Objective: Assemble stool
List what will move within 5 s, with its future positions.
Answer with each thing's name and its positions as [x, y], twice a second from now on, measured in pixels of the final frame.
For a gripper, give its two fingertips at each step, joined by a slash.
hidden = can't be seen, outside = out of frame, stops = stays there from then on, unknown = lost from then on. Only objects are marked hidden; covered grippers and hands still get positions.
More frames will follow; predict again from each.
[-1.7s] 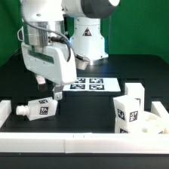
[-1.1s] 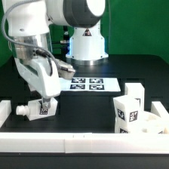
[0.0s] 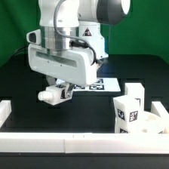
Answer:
white stool leg with threaded tip: [56, 94] [57, 94] [58, 94] [69, 96] [65, 96] [61, 96] stops
gripper: [55, 93]/[63, 96] [59, 93]/[64, 97] [63, 93]/[61, 98] [74, 98]/[65, 100] [74, 99]/[62, 100] [68, 101]/[48, 99] [76, 83]/[55, 81] [73, 81]/[60, 80] [79, 70]/[80, 68] [76, 63]/[94, 60] [76, 59]/[99, 56]

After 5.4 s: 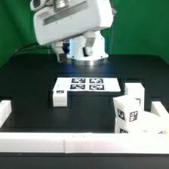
white stool leg with threaded tip: [60, 96] [60, 96] [60, 96] [60, 96] [60, 96] [60, 96] [60, 96] [60, 96] [60, 96] [58, 96] [57, 96]
gripper: [63, 62]/[84, 58] [55, 76]/[74, 75] [53, 84]/[79, 83] [49, 86]/[77, 84] [52, 94]/[79, 91] [45, 89]/[72, 89] [48, 91]/[73, 89] [47, 92]/[72, 90] [44, 93]/[69, 93] [45, 93]/[66, 93] [49, 93]/[61, 93]

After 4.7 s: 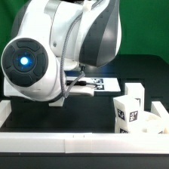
white stool leg with threaded tip: [57, 96] [57, 96] [56, 95] [55, 95] [58, 90] [55, 100] [52, 101] stops
gripper: [49, 93]/[61, 93] [48, 93]/[61, 93] [47, 94]/[60, 94] [45, 94]/[58, 94] [51, 84]/[64, 85] [46, 83]/[70, 85] [43, 84]/[69, 87] [43, 84]/[69, 87] [41, 83]/[66, 86] stops

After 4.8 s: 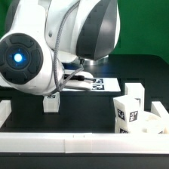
white stool leg with threaded tip: [52, 101] [52, 101] [52, 101] [52, 101] [52, 101] [52, 101] hidden hidden [52, 79] [64, 69] [84, 61]
gripper: [41, 82]/[66, 84] [41, 83]/[66, 86] [50, 72]/[74, 73] [45, 61]/[70, 61] [39, 81]/[66, 79] [34, 88]/[61, 88] [40, 97]/[65, 101] [38, 103]/[62, 107] [46, 89]/[59, 91] [46, 82]/[60, 84] [80, 55]/[97, 57]

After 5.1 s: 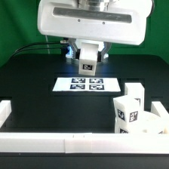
white stool leg with threaded tip: [88, 59] [111, 60] [133, 60] [156, 61] [167, 79] [158, 91] [156, 97] [156, 104] [158, 105] [155, 105] [155, 105]
gripper: [80, 58]/[96, 60] [135, 47]/[154, 47] [145, 50]/[164, 50] [147, 54]/[167, 53] [159, 71]/outside [153, 82]/outside [148, 90]/[166, 90] [149, 95]/[166, 95] [151, 97]/[167, 97] [149, 96]/[167, 97] [142, 96]/outside

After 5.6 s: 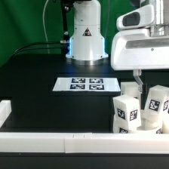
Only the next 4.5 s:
white stool leg with threaded tip: [157, 106] [157, 106] [157, 106] [157, 105] [158, 107] [159, 108] [160, 109] [159, 109] stops
gripper: [148, 93]/outside [144, 86]/outside [146, 90]/outside [144, 94]/outside [149, 96]/[164, 100] [153, 98]/[160, 102] [160, 97]/[158, 102] [165, 97]/[162, 103] [160, 86]/outside [149, 88]/outside

